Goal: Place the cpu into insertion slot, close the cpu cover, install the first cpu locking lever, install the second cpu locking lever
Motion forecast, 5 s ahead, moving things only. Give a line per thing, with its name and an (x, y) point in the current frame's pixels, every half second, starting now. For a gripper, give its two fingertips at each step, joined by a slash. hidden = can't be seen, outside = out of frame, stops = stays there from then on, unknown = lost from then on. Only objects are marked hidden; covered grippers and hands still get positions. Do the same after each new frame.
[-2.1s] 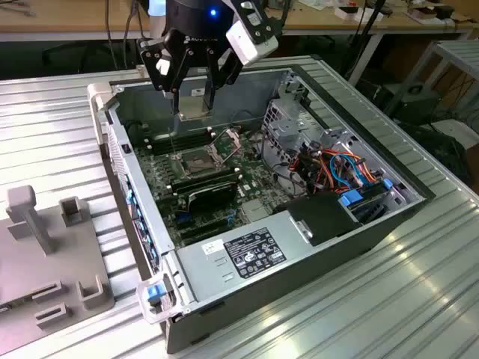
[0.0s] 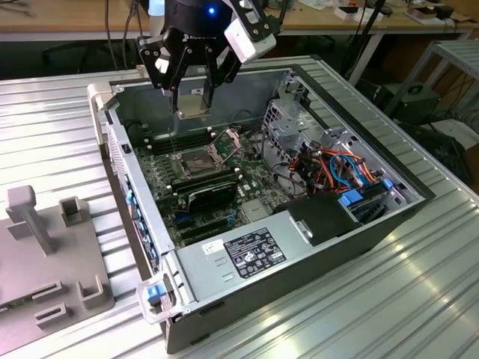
square metallic CPU chip: (192, 105) (191, 105) (191, 105) (190, 103) (189, 102) (189, 102) (189, 102) (189, 100) (191, 98) (193, 97) (194, 96)
gripper: (205, 106)/(176, 110) (204, 105)/(175, 109) (204, 105)/(175, 108) (204, 104)/(175, 107) (203, 102)/(174, 106) (202, 102)/(174, 105) (202, 102)/(173, 105) (202, 100)/(173, 104) (204, 98)/(175, 101) (206, 96)/(178, 99) (207, 95)/(179, 98)

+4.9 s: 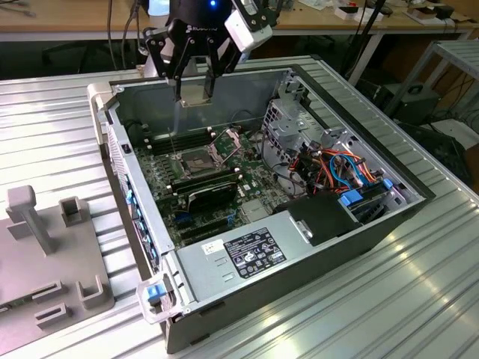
gripper: (206, 95)/(179, 98) (207, 95)/(180, 98) (208, 97)/(180, 97) (209, 98)/(180, 97) (209, 100)/(181, 97) (210, 101)/(181, 96) (210, 102)/(182, 96) (210, 103)/(183, 96) (210, 104)/(183, 96) stops

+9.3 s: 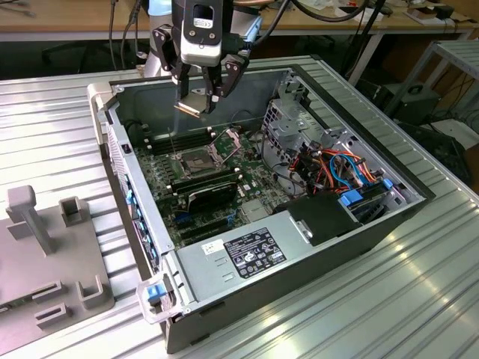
gripper: (209, 111)/(185, 100) (209, 113)/(186, 100) (209, 115)/(188, 101) (210, 114)/(189, 100) (209, 115)/(190, 101) (210, 116)/(192, 101) stops

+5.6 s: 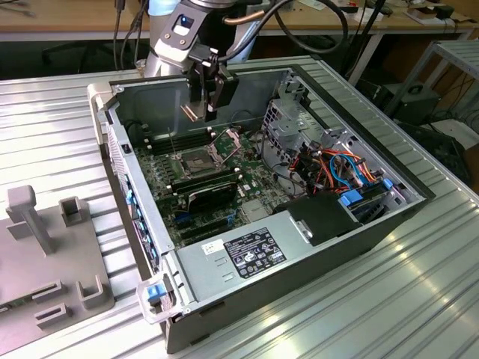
square metallic CPU chip: (199, 110) (200, 112) (200, 115) (201, 117) (201, 119) (201, 121) stops
gripper: (209, 119)/(196, 104) (210, 122)/(198, 106) (210, 122)/(199, 106) (209, 124)/(199, 108) (210, 128)/(200, 113) (210, 129)/(200, 113) (210, 130)/(200, 115) stops

